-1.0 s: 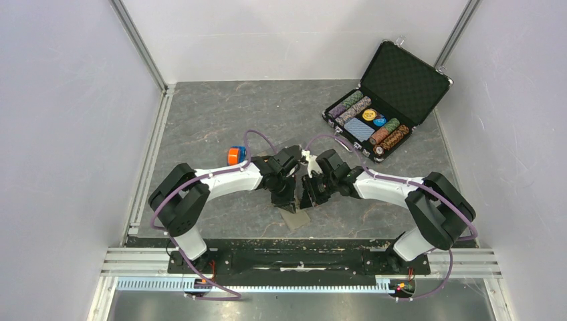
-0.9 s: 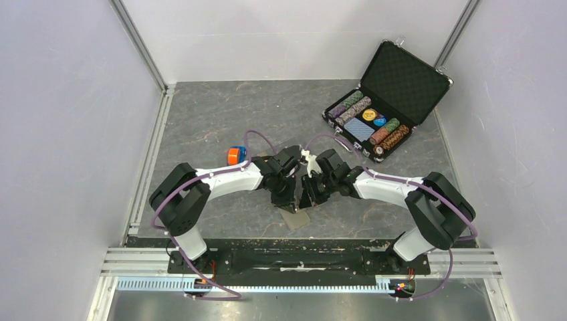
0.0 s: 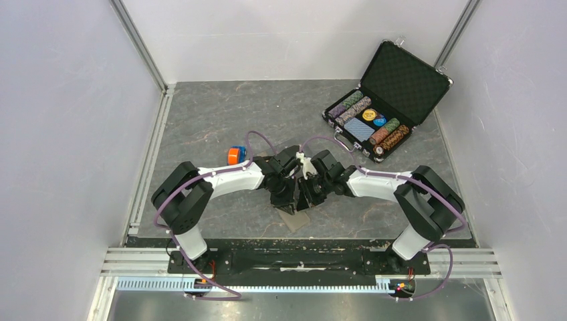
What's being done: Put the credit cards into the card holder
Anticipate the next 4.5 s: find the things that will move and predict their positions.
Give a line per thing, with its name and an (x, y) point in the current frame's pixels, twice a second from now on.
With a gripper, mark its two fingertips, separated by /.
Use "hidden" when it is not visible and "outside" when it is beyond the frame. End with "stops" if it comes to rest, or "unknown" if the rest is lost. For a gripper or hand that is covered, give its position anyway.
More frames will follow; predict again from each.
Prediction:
robot's right gripper: (298, 209)/(300, 208) (298, 204)/(300, 203) (299, 208)/(301, 207) (299, 210)/(301, 209) (300, 210)/(301, 209) (302, 211)/(304, 210) (300, 207)/(302, 206) (299, 212)/(301, 211) (302, 203)/(304, 203) (306, 197)/(308, 196)

